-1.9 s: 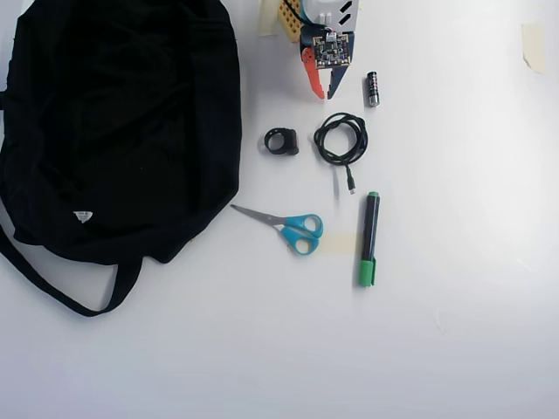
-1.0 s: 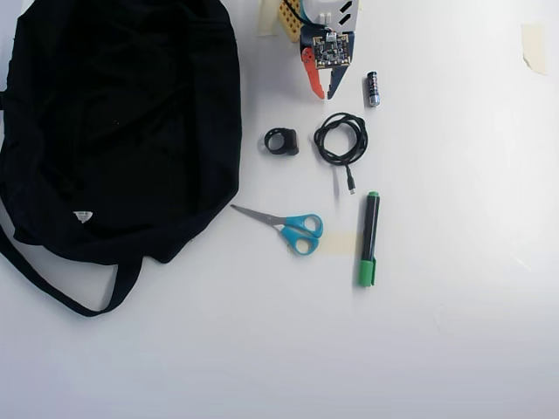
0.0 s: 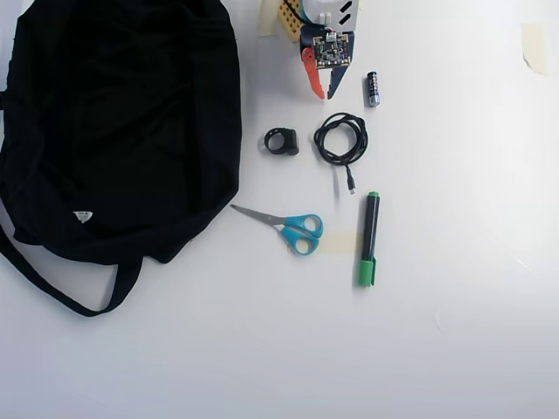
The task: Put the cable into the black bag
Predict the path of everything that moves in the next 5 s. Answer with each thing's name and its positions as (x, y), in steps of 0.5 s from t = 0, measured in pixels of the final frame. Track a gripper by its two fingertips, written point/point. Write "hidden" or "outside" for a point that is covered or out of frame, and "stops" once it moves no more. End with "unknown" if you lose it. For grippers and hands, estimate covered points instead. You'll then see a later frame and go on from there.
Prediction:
orange and blue gripper: (323, 98)/(329, 99) (325, 102)/(331, 103) (333, 123)/(340, 124) (346, 143)/(354, 143) (350, 167)/(359, 168) (346, 194)/(356, 195) (351, 210)/(362, 212) (354, 211)/(365, 213) (358, 209)/(367, 211) (350, 177)/(359, 178) (340, 132)/(348, 133)

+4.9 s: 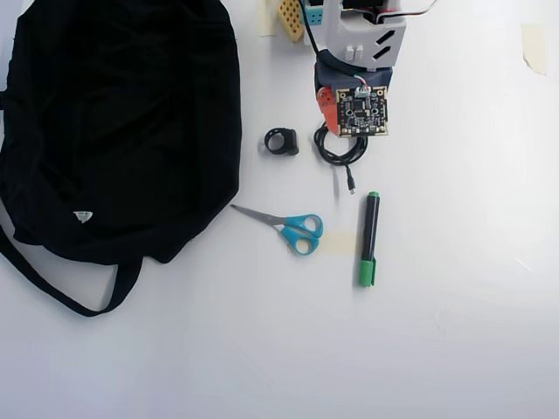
coiled black cable: (341, 143) (341, 143) (341, 143) (341, 143) (341, 143) (341, 143) (341, 143) (341, 143) (341, 143) (354, 136) (358, 134)
orange and blue gripper: (341, 136)/(348, 137) (338, 116)/(346, 117) (338, 116)/(346, 117) (341, 114)/(350, 112) (335, 122)/(352, 110) (314, 142)/(351, 113) (313, 153)/(350, 120) (312, 157)/(347, 126) (312, 162)/(345, 132) (333, 145)/(346, 133) (339, 141)/(346, 134)

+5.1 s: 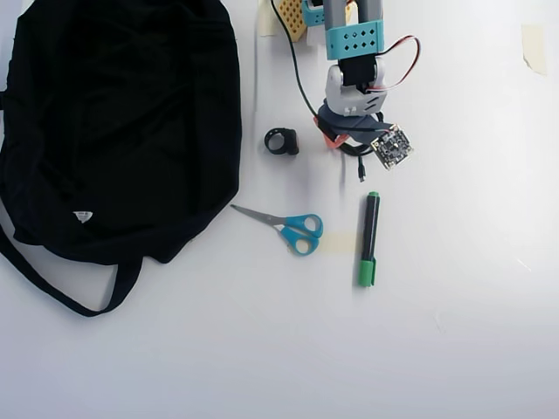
coiled black cable: (358, 134) (359, 121) (345, 106) (283, 102) (173, 85) (130, 87) (125, 89) stops
orange and blue gripper: (339, 141)/(346, 134) (336, 128)/(344, 122) (319, 111)/(327, 106) (256, 96)/(264, 97) (159, 66)/(167, 73) (116, 36)/(123, 60) (232, 98)/(239, 107) (310, 102)/(318, 104) (323, 95)/(330, 97) (324, 92)/(330, 92) (322, 95)/(328, 96)

